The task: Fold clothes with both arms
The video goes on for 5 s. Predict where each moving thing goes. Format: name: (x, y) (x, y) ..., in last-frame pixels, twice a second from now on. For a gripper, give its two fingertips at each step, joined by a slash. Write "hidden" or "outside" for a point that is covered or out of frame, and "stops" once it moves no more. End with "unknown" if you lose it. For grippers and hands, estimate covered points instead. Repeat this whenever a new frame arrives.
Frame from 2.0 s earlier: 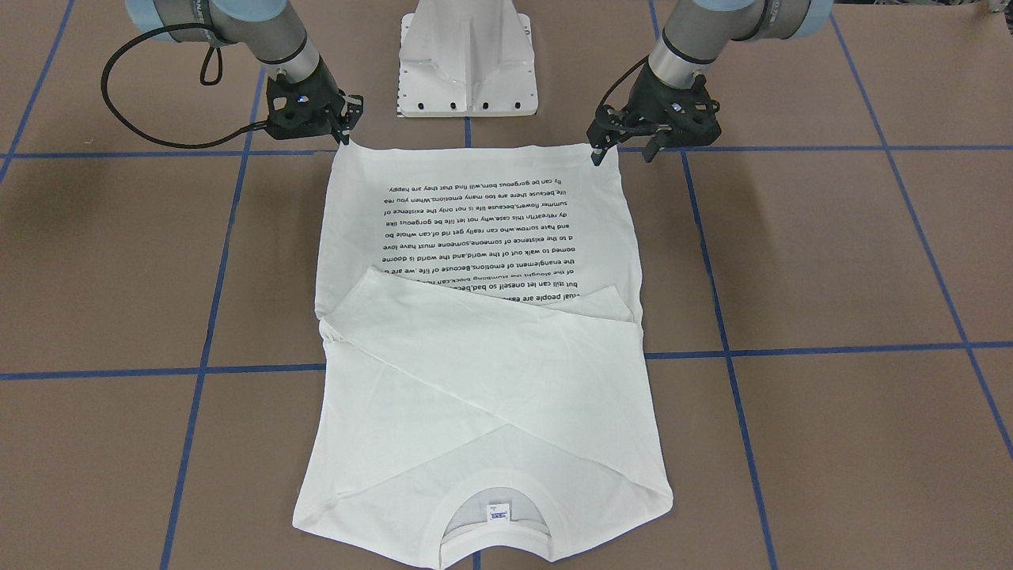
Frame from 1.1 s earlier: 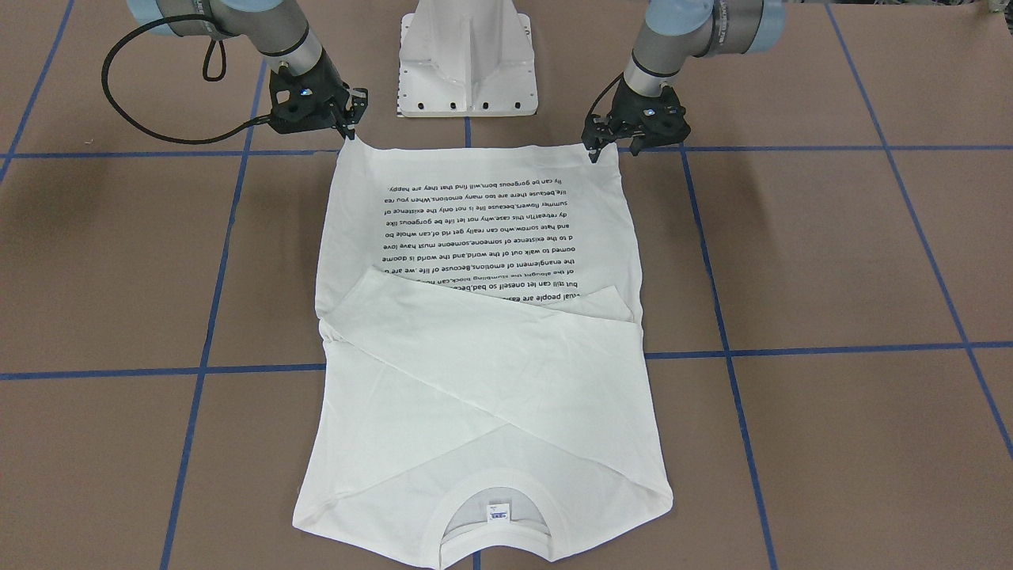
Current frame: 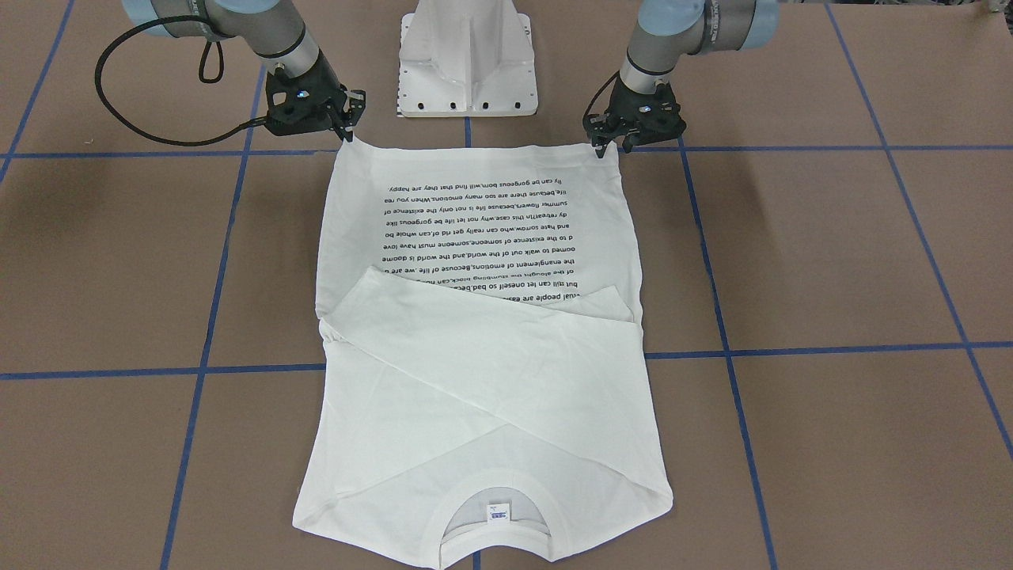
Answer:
white T-shirt with black text: (483, 355) (483, 355) (483, 355) (483, 350) (482, 325) (480, 292) (481, 274) (484, 269) (486, 266) (488, 286) (490, 306)
robot's left gripper: (625, 150)/(597, 155) (618, 149)/(599, 153) (609, 149)/(602, 150) (592, 141)/(591, 141) (595, 111)/(593, 111) (596, 76)/(594, 76) (595, 24)/(593, 24) (586, 41)/(585, 41) (617, 89)/(615, 89) (632, 134)/(630, 134) (654, 193)/(652, 194)
robot's right gripper: (350, 139)/(348, 139) (348, 140)/(346, 141) (347, 141)/(345, 142) (343, 142)/(341, 142) (335, 128)/(334, 129) (322, 73)/(321, 74) (320, 42)/(319, 42) (331, 69)/(329, 69) (322, 116)/(320, 116) (314, 166)/(313, 166) (315, 206)/(313, 206)

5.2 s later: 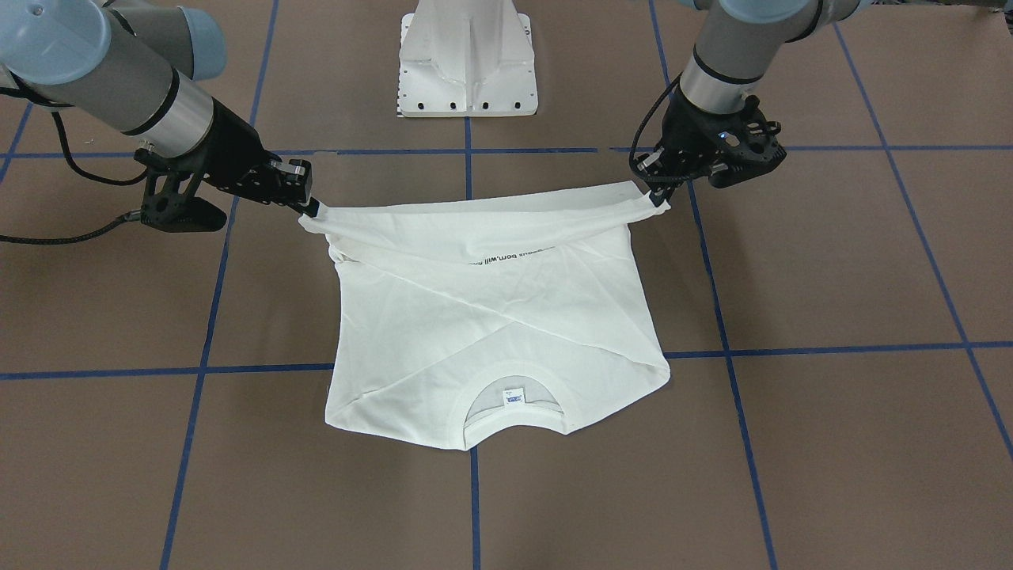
white T-shirt with black text: (491, 314) (492, 319) (493, 324) (495, 329) (498, 334) (502, 338) stops
robot's left gripper: (663, 220)/(662, 220) (667, 278)/(666, 278) (677, 319)/(676, 319) (687, 353)/(685, 354) (688, 365)/(686, 366) (695, 379)/(693, 380) (694, 390)/(693, 391) (689, 392)/(686, 394) (710, 379)/(666, 402) (710, 373)/(663, 398) (704, 358)/(656, 382)
robot's right gripper: (316, 226)/(314, 226) (327, 288)/(326, 288) (339, 345)/(337, 345) (339, 381)/(337, 381) (333, 392)/(331, 392) (333, 396)/(331, 395) (331, 398)/(329, 397) (337, 392)/(334, 392) (354, 387)/(315, 383) (350, 327)/(292, 326) (370, 275)/(316, 274)

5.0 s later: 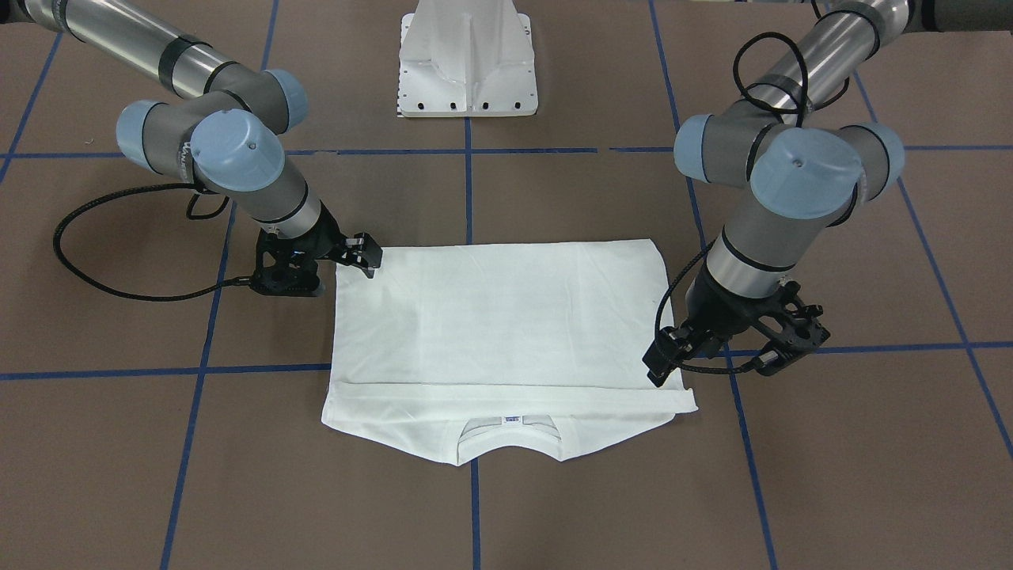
white T-shirt with black text: (503, 340) (503, 340) (503, 340) (501, 340) (474, 319) (419, 275) (365, 232) (347, 211) (343, 199) (340, 190) (340, 190)
robot's left gripper: (703, 356)/(655, 381) (699, 347)/(650, 372) (698, 347)/(648, 371) (696, 347)/(647, 371) (697, 346)/(648, 370) (692, 342)/(643, 365) (676, 331)/(626, 352) (663, 322)/(612, 342) (652, 312)/(601, 329) (588, 244)/(534, 253) (520, 158)/(473, 168)
robot's right gripper: (370, 274)/(317, 272) (370, 265)/(324, 263) (373, 257)/(332, 256) (360, 256)/(349, 255) (332, 234)/(330, 234) (267, 183)/(265, 183) (257, 107)/(255, 107) (281, 50)/(278, 51) (315, 53)/(281, 55) (345, 84)/(295, 92) (322, 132)/(270, 138)

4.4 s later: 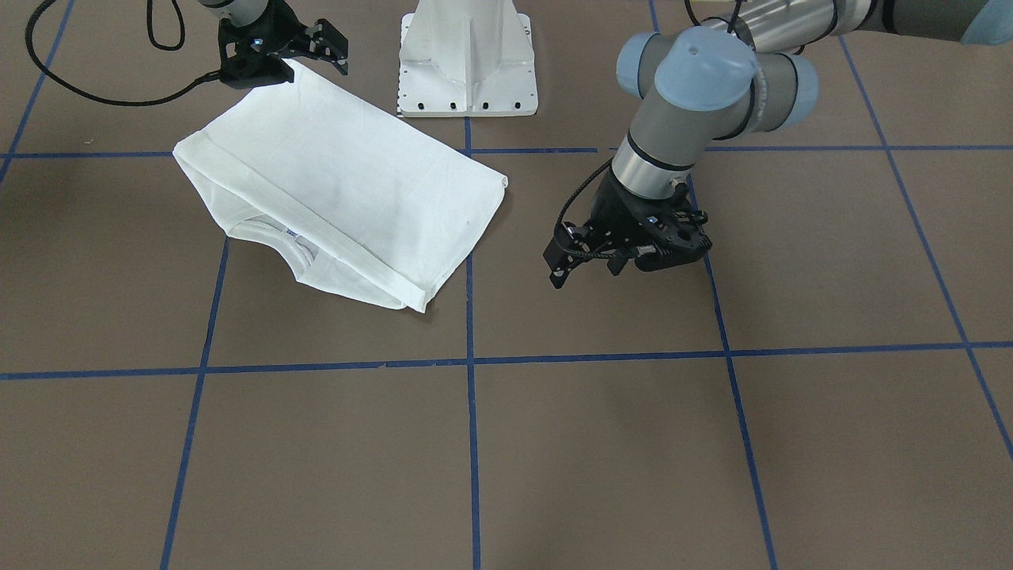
white T-shirt with black text: (340, 190) (340, 190) (340, 190) (340, 190) (340, 190) (340, 190) (344, 193) (349, 198) (398, 241) (437, 291) (460, 334)
robot's left gripper: (611, 273)/(558, 284) (533, 173)/(484, 182) (512, 145)/(468, 157) (517, 157)/(476, 170) (512, 162)/(474, 174) (507, 174)/(473, 185) (500, 184)/(481, 190) (497, 199)/(495, 200) (542, 260)/(541, 261) (590, 349)/(588, 350) (574, 431)/(572, 432)
robot's right gripper: (345, 72)/(295, 80) (328, 120)/(277, 127) (314, 141)/(261, 147) stops

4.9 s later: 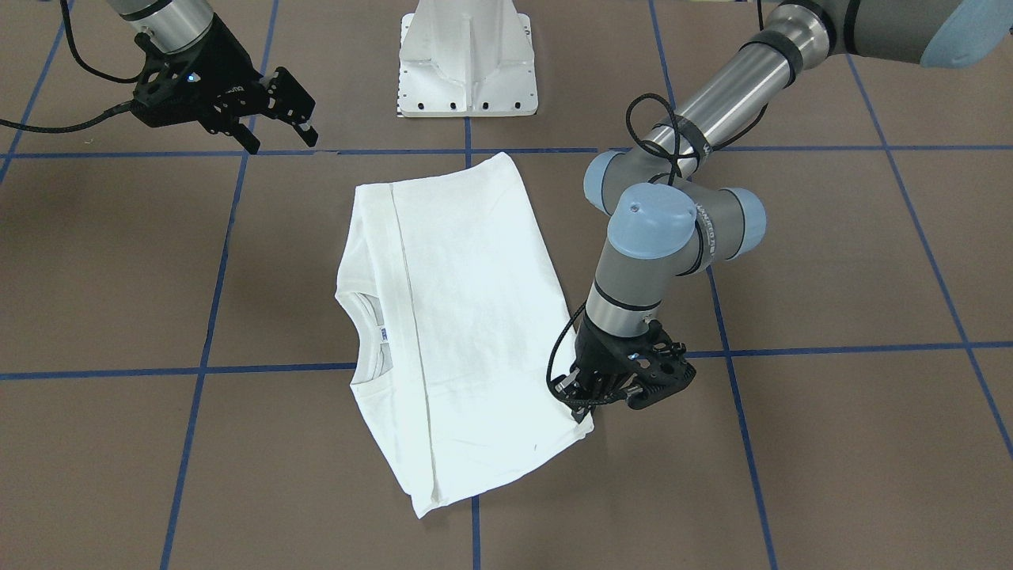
white T-shirt with black text: (459, 332) (462, 342) (466, 352) stops
robot's left gripper: (581, 417)/(579, 418) (565, 463)/(562, 463) (576, 472)/(546, 477) (612, 481)/(553, 490) (646, 404)/(589, 409) (614, 275)/(558, 271) (583, 227)/(530, 222) (608, 229)/(558, 227) stops
robot's right gripper: (314, 144)/(260, 151) (313, 144)/(259, 151) (313, 146)/(260, 153) (328, 165)/(274, 171) (362, 193)/(306, 201) (411, 202)/(354, 214) (427, 205)/(376, 221) (425, 209)/(376, 226) (424, 202)/(377, 218) (418, 203)/(371, 219) (406, 207)/(359, 222)

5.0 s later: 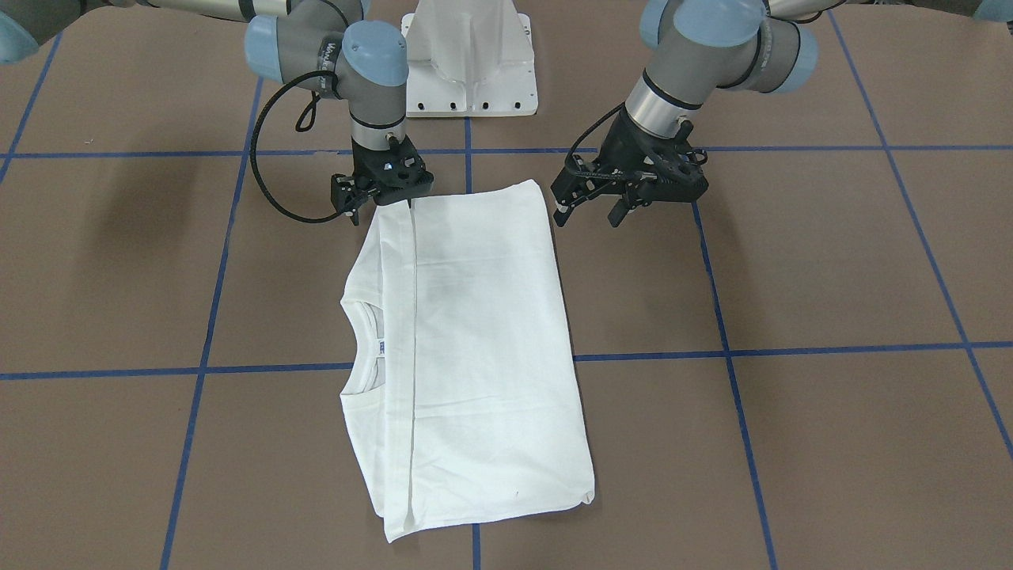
robot's left gripper: (609, 224)/(559, 223) (596, 219)/(546, 216) (585, 215)/(534, 211) (582, 213)/(530, 209) (586, 215)/(535, 211) (589, 216)/(538, 212) (588, 216)/(537, 212) (581, 213)/(529, 208) (578, 209)/(527, 204) (588, 215)/(536, 209) (589, 215)/(537, 210)
robot's right gripper: (404, 207)/(357, 222) (370, 211)/(321, 226) (328, 208)/(274, 221) (374, 231)/(318, 248) (416, 264)/(363, 283) (414, 281)/(362, 299) (396, 285)/(343, 302) (342, 290)/(286, 307) (329, 287)/(270, 307) (389, 317)/(332, 339) (409, 326)/(355, 350)

